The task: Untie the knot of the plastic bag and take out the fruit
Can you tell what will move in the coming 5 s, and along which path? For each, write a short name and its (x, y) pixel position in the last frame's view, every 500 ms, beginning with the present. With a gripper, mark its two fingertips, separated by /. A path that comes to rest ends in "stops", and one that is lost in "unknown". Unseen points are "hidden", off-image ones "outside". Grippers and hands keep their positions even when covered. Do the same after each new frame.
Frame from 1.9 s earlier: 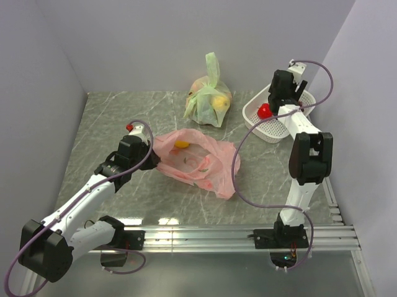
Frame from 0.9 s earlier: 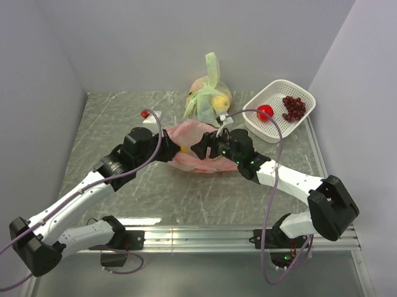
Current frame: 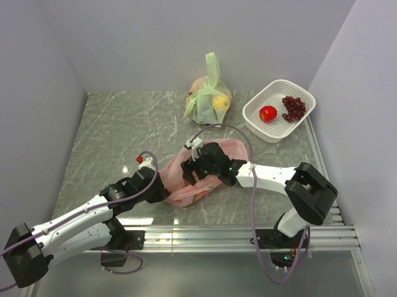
pink plastic bag: (202, 171) (200, 174) (199, 173) (197, 166) (197, 167) (196, 168) (196, 169) (202, 167) (203, 168) (206, 168) (210, 171)
yellow lemon: (187, 175) hidden hidden (172, 163) (170, 158) (174, 153) (181, 152) (186, 156) (188, 155) (190, 156) (196, 165)
robot's left gripper: (169, 194)/(169, 194) (168, 198)/(168, 198) (168, 198)/(168, 198) (168, 197)/(168, 197) (170, 198)/(170, 198) (172, 198)/(172, 198) (169, 196)/(169, 196) (156, 169)/(178, 166) (164, 156)/(185, 159) (184, 151)/(184, 151) (191, 164)/(191, 164)
robot's right gripper: (183, 176)/(195, 164) (178, 184)/(189, 171) (173, 175)/(187, 166) (164, 166)/(181, 163) (165, 163)/(181, 163) (170, 157)/(181, 161) (180, 163)/(184, 164) (188, 160)/(196, 159) (191, 163)/(209, 161) (197, 165)/(214, 166) (199, 164)/(213, 166)

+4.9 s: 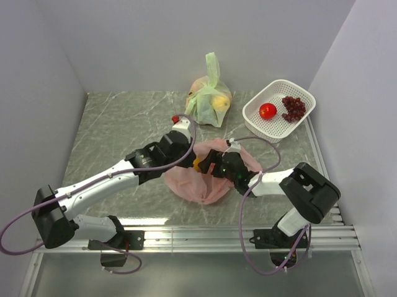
pink plastic bag: (210, 171) (208, 174) (203, 171) (198, 165) (195, 164) (196, 165) (194, 165) (191, 164) (190, 162) (189, 161) (189, 158)
yellow lemon: (197, 165) (193, 166) (190, 164) (187, 160) (184, 158) (188, 161) (190, 160) (186, 159) (182, 160) (181, 158) (182, 154)
robot's left gripper: (195, 156)/(195, 156) (180, 179)/(180, 179) (174, 169)/(174, 169) (172, 172)/(172, 172) (175, 177)/(175, 177) (173, 177)/(173, 177) (169, 177)/(169, 177) (168, 171)/(169, 171) (167, 172)/(168, 172) (167, 173)/(168, 173) (162, 164)/(162, 164)
robot's right gripper: (199, 164)/(213, 166) (196, 166)/(211, 167) (189, 161)/(204, 161) (181, 151)/(197, 153) (174, 156)/(190, 156) (179, 162)/(196, 159) (183, 163)/(198, 154) (178, 159)/(192, 147) (174, 163)/(185, 151) (174, 160)/(183, 150) (179, 163)/(189, 152)

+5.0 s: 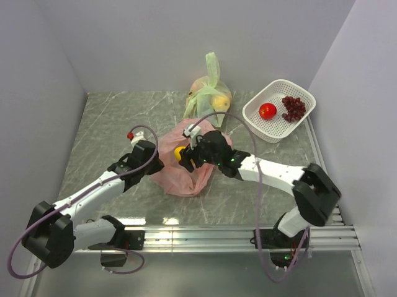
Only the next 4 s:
pink plastic bag: (189, 158) (186, 157) (183, 159) (175, 162) (163, 164) (148, 160) (139, 158) stops
yellow lemon: (182, 154) (237, 120) (269, 115) (271, 125) (268, 125) (271, 127) (276, 130) stops
robot's left gripper: (162, 163)/(162, 163) (156, 161)/(156, 161) (154, 160)/(154, 160) (155, 162)/(155, 162) (133, 164)/(133, 164) (112, 163)/(116, 159) (92, 159)/(113, 144) (56, 166)/(78, 152) (63, 170)/(84, 155)
robot's right gripper: (179, 162)/(189, 151) (221, 115)/(235, 111) (265, 118)/(279, 125) (270, 108)/(287, 117) (287, 97)/(305, 108) (297, 126)/(315, 134) (290, 147)/(310, 153) (286, 150)/(307, 156) (287, 149)/(307, 156)

